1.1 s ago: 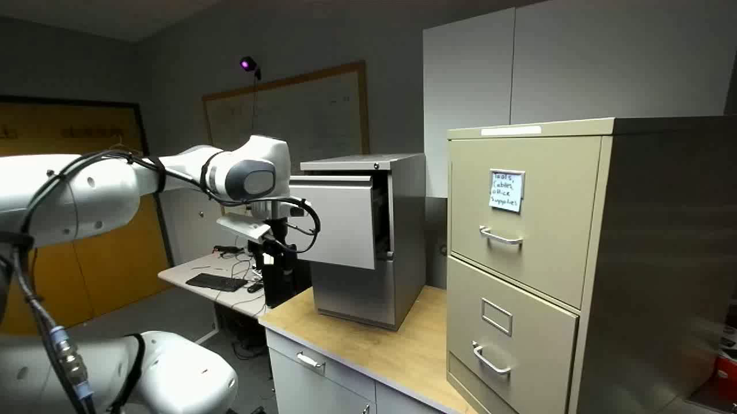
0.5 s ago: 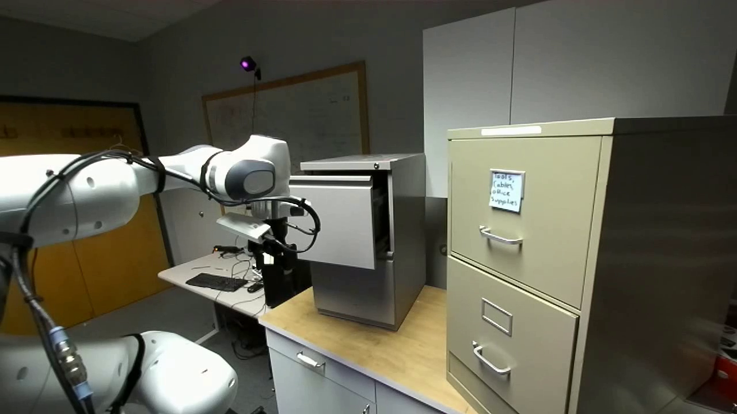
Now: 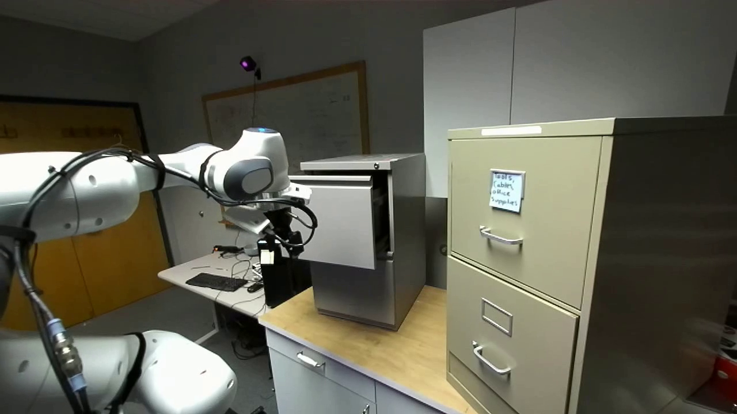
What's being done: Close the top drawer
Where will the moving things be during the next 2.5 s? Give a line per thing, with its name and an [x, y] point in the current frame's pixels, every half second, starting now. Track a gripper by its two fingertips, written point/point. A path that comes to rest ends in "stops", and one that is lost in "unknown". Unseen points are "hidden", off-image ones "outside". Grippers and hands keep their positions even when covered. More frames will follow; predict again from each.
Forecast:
gripper: [295, 262]/[274, 250] [313, 224]/[303, 219] [324, 191]/[324, 191] [325, 182]/[325, 182] stops

